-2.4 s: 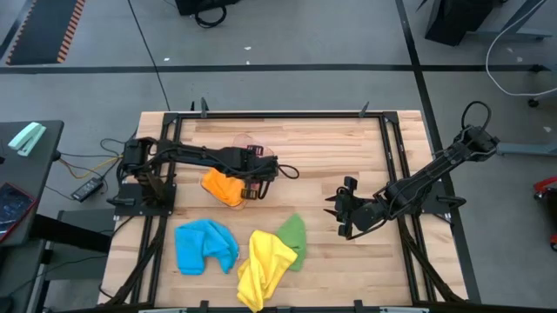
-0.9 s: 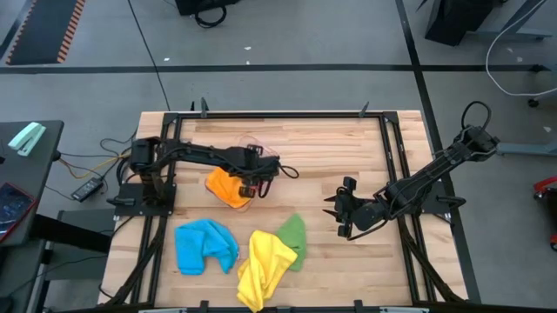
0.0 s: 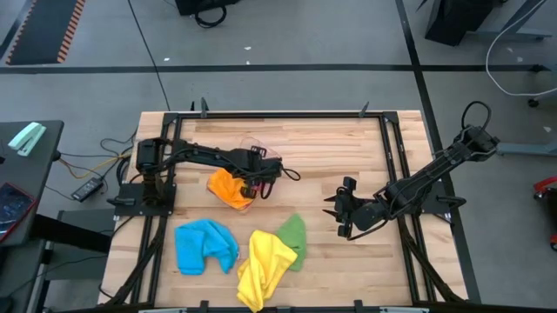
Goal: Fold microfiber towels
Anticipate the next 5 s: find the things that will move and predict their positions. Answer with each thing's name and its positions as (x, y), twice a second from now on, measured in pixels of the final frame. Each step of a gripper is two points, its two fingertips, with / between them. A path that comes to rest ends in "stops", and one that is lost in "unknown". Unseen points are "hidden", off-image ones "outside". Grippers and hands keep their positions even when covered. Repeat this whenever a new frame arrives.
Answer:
yellow microfiber towel: (263, 268) (263, 268) (263, 268) (263, 268) (263, 268) (263, 268) (263, 268) (263, 268) (263, 268) (263, 268) (279, 236)
robot's left gripper: (258, 169)/(257, 175) (256, 173)/(256, 173) (254, 173)/(254, 174) (256, 185)/(256, 185) (257, 181)/(255, 188) (268, 180)/(266, 187) (274, 209)/(273, 215) (275, 221)/(274, 227) (280, 213)/(279, 219) stops
robot's right gripper: (323, 210)/(324, 200) (323, 210)/(324, 201) (323, 210)/(324, 201) (323, 210)/(324, 201) (323, 210)/(324, 201) (321, 213)/(322, 203) (309, 235)/(307, 226) (305, 253)/(300, 244) (298, 265)/(292, 257) (293, 256)/(290, 253) (288, 213)/(288, 212)

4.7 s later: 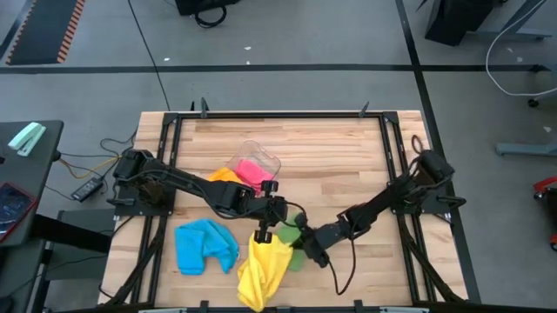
yellow microfiber towel: (263, 268) (290, 214) (312, 170) stops
robot's right gripper: (290, 248)/(290, 247) (298, 179)/(298, 178) (332, 144)/(333, 144) (338, 156)/(339, 153) (346, 150)/(350, 146) (324, 163)/(326, 157) (307, 175)/(307, 168) (309, 186)/(309, 177) (308, 186)/(308, 176) (304, 183)/(304, 174) (300, 178)/(300, 177)

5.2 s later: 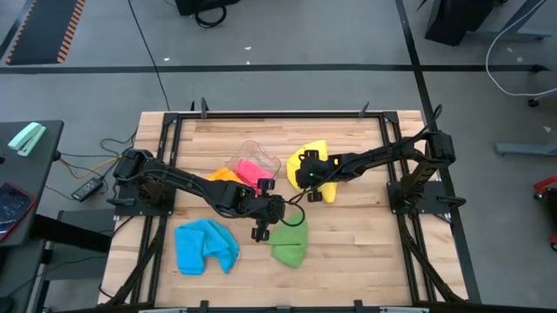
yellow microfiber towel: (312, 170) (312, 170) (312, 170) (313, 170) (313, 171) (312, 178) (308, 210) (326, 218) (323, 201) (313, 177) (308, 188)
robot's left gripper: (278, 208)/(278, 212) (278, 208)/(277, 212) (278, 208)/(277, 212) (278, 208)/(277, 212) (278, 208)/(277, 212) (277, 208)/(277, 212) (290, 212)/(289, 217) (302, 204)/(300, 215) (304, 200)/(301, 213) (296, 189)/(295, 201) (289, 189)/(289, 201)
robot's right gripper: (300, 178)/(300, 177) (304, 181)/(304, 179) (306, 186)/(307, 174) (301, 184)/(303, 170) (298, 180)/(298, 176) (303, 185)/(303, 185) (319, 225)/(319, 225) (326, 197)/(326, 196) (328, 169)/(328, 169) (326, 157)/(327, 157) (324, 154)/(324, 153)

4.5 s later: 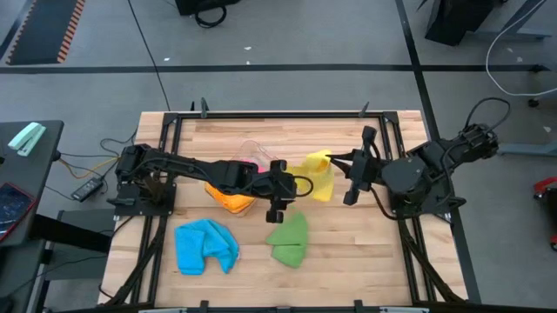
yellow microfiber towel: (313, 177) (308, 188) (308, 194) (311, 195) (307, 192) (307, 196) (316, 218) (329, 223) (326, 225) (322, 228) (320, 230)
robot's left gripper: (296, 189)/(295, 201) (289, 189)/(289, 201) (285, 195)/(283, 207) (290, 187)/(290, 200) (284, 188)/(284, 196) (279, 198)/(279, 199) (282, 210)/(282, 210) (294, 191)/(294, 192) (287, 211)/(287, 212) (294, 200)/(292, 205) (285, 230)/(282, 237)
robot's right gripper: (326, 157)/(327, 157) (324, 154)/(324, 153) (326, 162)/(326, 162) (324, 158)/(324, 158) (324, 158)/(324, 158) (329, 173)/(329, 172) (345, 214)/(345, 214) (365, 221)/(365, 221) (367, 227)/(367, 227) (351, 193)/(351, 192) (351, 194)/(351, 194)

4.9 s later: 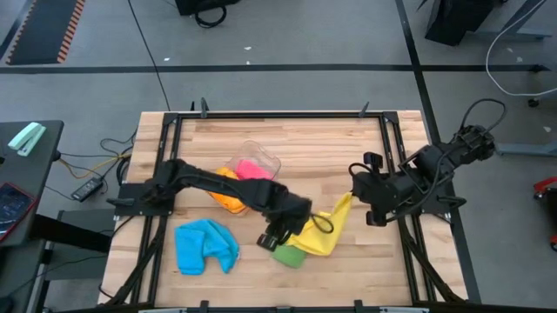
yellow microfiber towel: (320, 230) (320, 230) (320, 230) (320, 230) (321, 228) (319, 224) (316, 219) (320, 187) (323, 156) (311, 170) (317, 193)
robot's left gripper: (288, 226)/(285, 234) (282, 238)/(281, 243) (289, 238)/(287, 251) (292, 237)/(291, 245) (292, 242)/(292, 243) (286, 237)/(286, 237) (285, 222)/(285, 222) (291, 180)/(291, 181) (305, 99)/(305, 100) (292, 188)/(292, 188) (297, 225)/(297, 225)
robot's right gripper: (351, 195)/(351, 194) (351, 194)/(351, 194) (351, 194)/(351, 194) (350, 194)/(350, 194) (350, 194)/(350, 193) (350, 194)/(350, 194) (356, 207)/(356, 206) (352, 185)/(352, 184) (361, 104)/(361, 104) (344, 183)/(344, 183) (350, 218)/(350, 217)

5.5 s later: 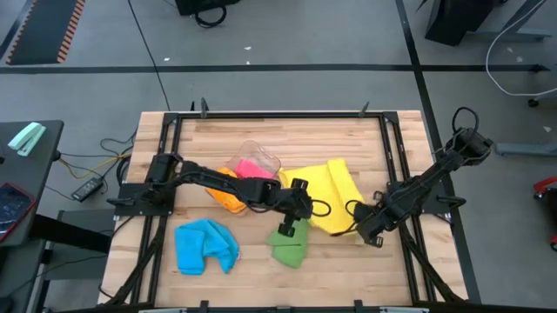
yellow microfiber towel: (324, 194) (327, 194) (329, 194) (330, 194) (330, 196) (331, 196) (331, 196) (332, 196) (335, 197) (342, 197) (347, 197)
robot's left gripper: (309, 213)/(309, 214) (310, 218)/(310, 218) (314, 219)/(314, 219) (321, 209)/(321, 210) (320, 215)/(319, 217) (320, 210)/(319, 219) (309, 211)/(308, 218) (307, 213)/(306, 220) (303, 201)/(301, 207) (310, 181)/(308, 192) (312, 185)/(310, 194)
robot's right gripper: (370, 226)/(370, 222) (382, 234)/(386, 226) (338, 229)/(338, 219) (329, 219)/(331, 209) (321, 221)/(323, 210) (327, 223)/(328, 212) (338, 211)/(341, 202) (337, 213)/(339, 209) (343, 222)/(343, 222) (360, 224)/(360, 223) (379, 217)/(379, 217)

